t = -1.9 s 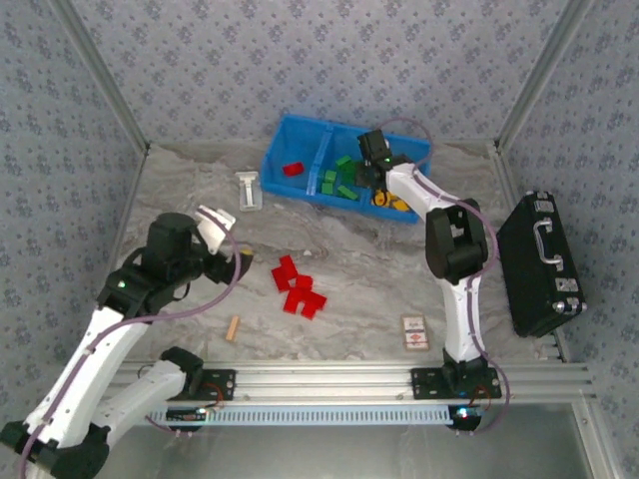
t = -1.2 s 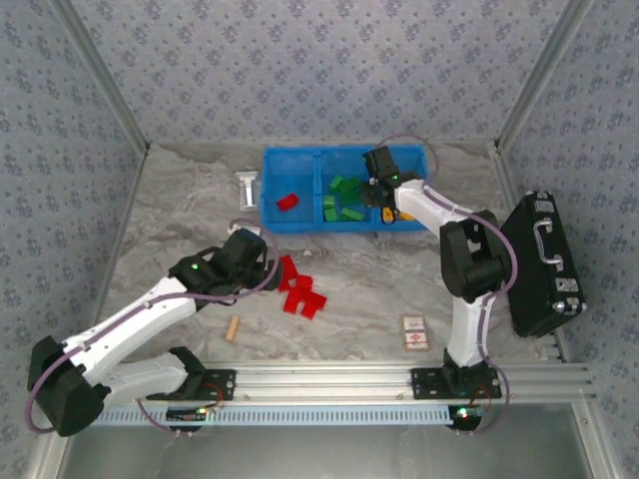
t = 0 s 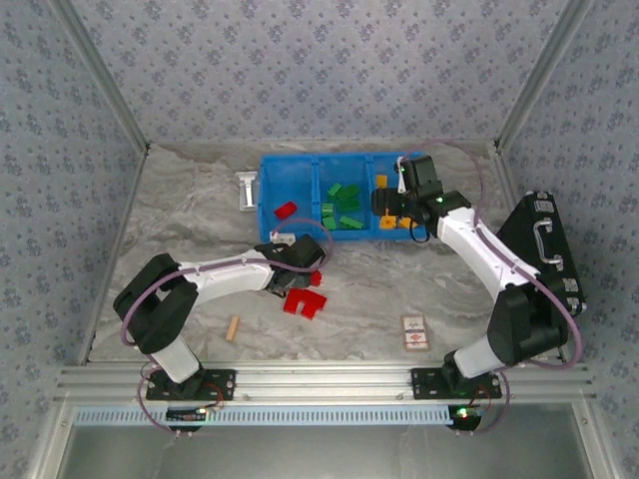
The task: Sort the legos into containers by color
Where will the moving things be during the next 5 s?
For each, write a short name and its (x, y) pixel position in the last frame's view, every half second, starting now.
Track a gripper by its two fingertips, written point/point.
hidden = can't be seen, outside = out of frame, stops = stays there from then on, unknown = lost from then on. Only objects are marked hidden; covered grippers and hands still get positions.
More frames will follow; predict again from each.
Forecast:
robot's left gripper: (270, 275)/(298, 274) (265, 284)/(293, 282) (263, 284)/(292, 282) (268, 285)/(285, 283) (267, 284)/(278, 284) (270, 224)/(281, 223) (274, 215)/(294, 215) (244, 168)/(273, 165) (191, 200)/(222, 194) (189, 208)/(220, 202) (189, 211)/(221, 206)
robot's right gripper: (379, 201)/(410, 200) (384, 196)/(415, 196) (383, 197)/(413, 197) (384, 198)/(414, 198) (384, 199)/(415, 199) (374, 205)/(405, 203) (346, 248)/(373, 232) (311, 284)/(329, 265) (300, 287)/(318, 267) (312, 286)/(327, 270) (313, 281)/(320, 273)

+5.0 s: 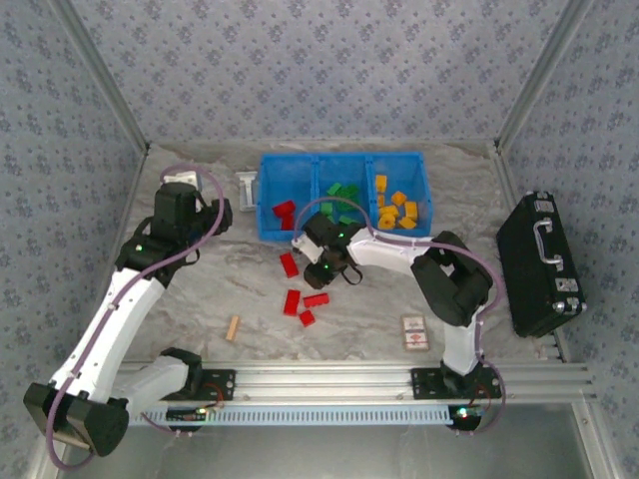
robot's left gripper: (189, 211)/(221, 206) (185, 218)/(216, 212) (203, 244)/(232, 240) (251, 271)/(279, 267) (278, 268)/(304, 262) (283, 268)/(303, 264) (283, 271)/(294, 268) (280, 263)/(290, 261) (277, 221)/(287, 219) (278, 212)/(297, 209) (255, 179)/(280, 176)
robot's right gripper: (313, 281)/(321, 273) (295, 245)/(301, 239) (283, 202)/(300, 192) (299, 198)/(319, 186) (346, 215)/(369, 205) (350, 223)/(371, 213) (350, 222)/(372, 212) (350, 222)/(372, 212) (343, 252)/(364, 234) (333, 300)/(349, 278) (311, 315)/(322, 295)

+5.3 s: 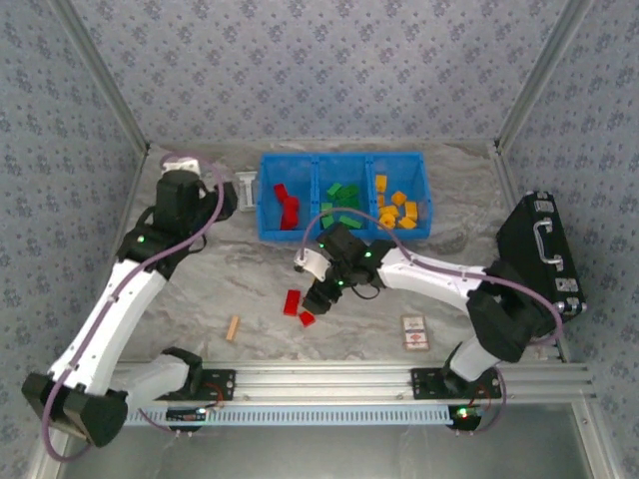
red rectangular lego brick: hidden hidden (310, 297) hidden hidden hidden hidden (309, 283) stops
robot's left gripper: (200, 195)/(227, 189) (168, 224)/(198, 216) (167, 231)/(199, 225) (166, 241)/(199, 235) (169, 239)/(202, 235) (174, 239)/(207, 236) (176, 236)/(208, 234) stops
robot's right gripper: (305, 305)/(315, 284) (313, 307)/(320, 286) (316, 313)/(322, 293) (310, 306)/(316, 286) (303, 296)/(309, 271) (305, 296)/(311, 270) (307, 297)/(310, 281) (301, 277)/(303, 268) (279, 216)/(287, 201) (296, 264)/(305, 239) (303, 295)/(309, 270)

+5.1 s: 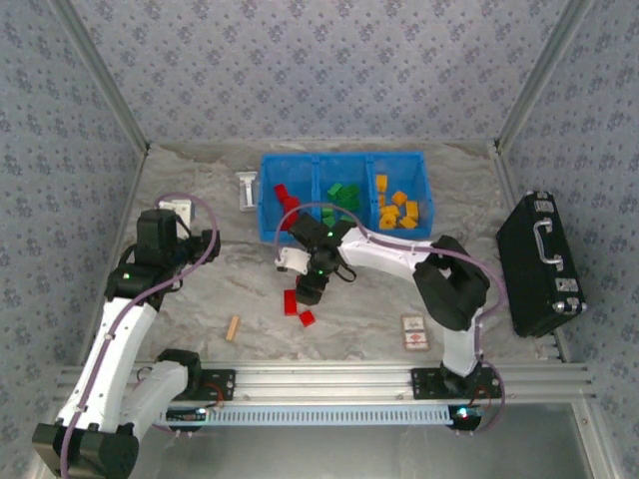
red rectangular lego brick: (309, 283) hidden (297, 260) (279, 204) (281, 219) (281, 219) (281, 219) (281, 219) hidden hidden hidden
robot's left gripper: (178, 236)/(211, 235) (177, 235)/(210, 235) (185, 242)/(215, 239) (215, 271)/(241, 266) (248, 286)/(278, 291) (273, 287)/(301, 292) (279, 299)/(296, 300) (284, 305)/(294, 305) (281, 241)/(292, 241) (285, 204)/(296, 206) (279, 206)/(303, 211)
robot's right gripper: (303, 298)/(309, 274) (306, 291)/(310, 279) (294, 264)/(297, 257) (280, 208)/(284, 201) (278, 210)/(291, 193) (300, 201)/(314, 183) (334, 189)/(353, 174) (347, 193)/(367, 179) (354, 195)/(375, 182) (351, 220)/(373, 208) (357, 232)/(380, 220)

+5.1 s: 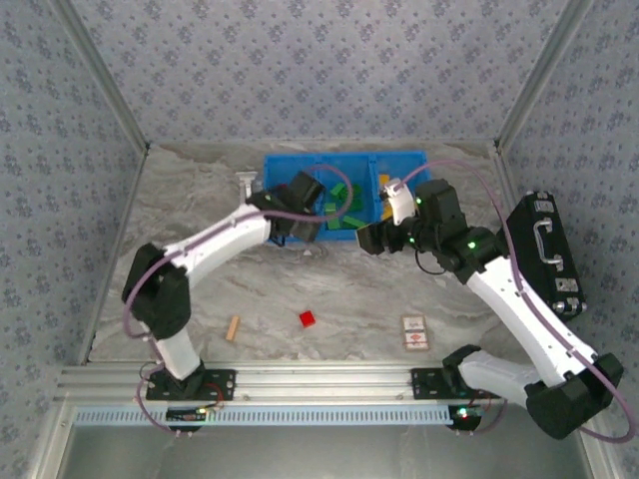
red square lego brick: (307, 318) (307, 318) (309, 319) (314, 321) (318, 322) hidden (321, 272) hidden hidden hidden hidden
robot's left gripper: (285, 217)/(309, 228) (283, 273)/(304, 291) (292, 308)/(310, 329) (298, 318)/(312, 337) (308, 324)/(313, 333) (305, 313)/(309, 318) (300, 260)/(321, 277) (320, 262)/(338, 278) (315, 268)/(332, 281) (317, 269)/(326, 276) (301, 197)/(312, 201)
robot's right gripper: (359, 231)/(382, 219) (369, 204)/(395, 188) (369, 195)/(396, 180) (374, 193)/(404, 178) (382, 193)/(412, 180) (386, 195)/(417, 183) (384, 205)/(413, 194) (384, 205)/(413, 193) (383, 206)/(412, 195) (382, 206)/(411, 196) (384, 233)/(412, 226)

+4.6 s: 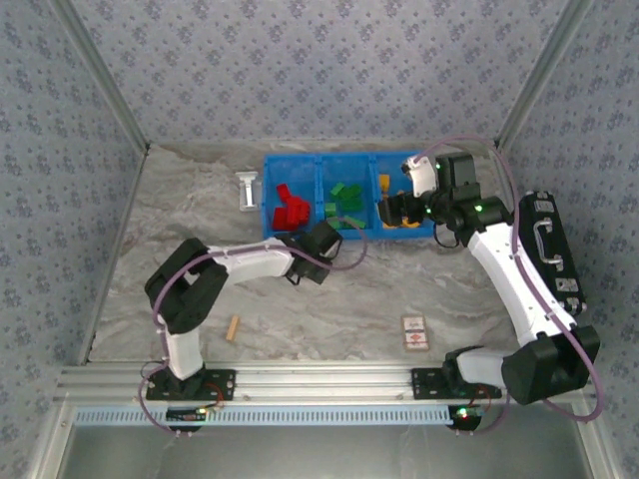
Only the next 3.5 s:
robot's left gripper: (312, 263)/(321, 269) (297, 187)/(308, 191) (279, 195)/(306, 204) (163, 211)/(202, 204) (160, 242)/(196, 233) (174, 237)/(208, 231) stops
robot's right gripper: (382, 206)/(411, 196) (382, 238)/(410, 232) (382, 257)/(411, 251) (428, 236)/(465, 242) (439, 239)/(474, 248) (428, 229)/(462, 234) (420, 219)/(453, 218) (425, 228)/(458, 229)

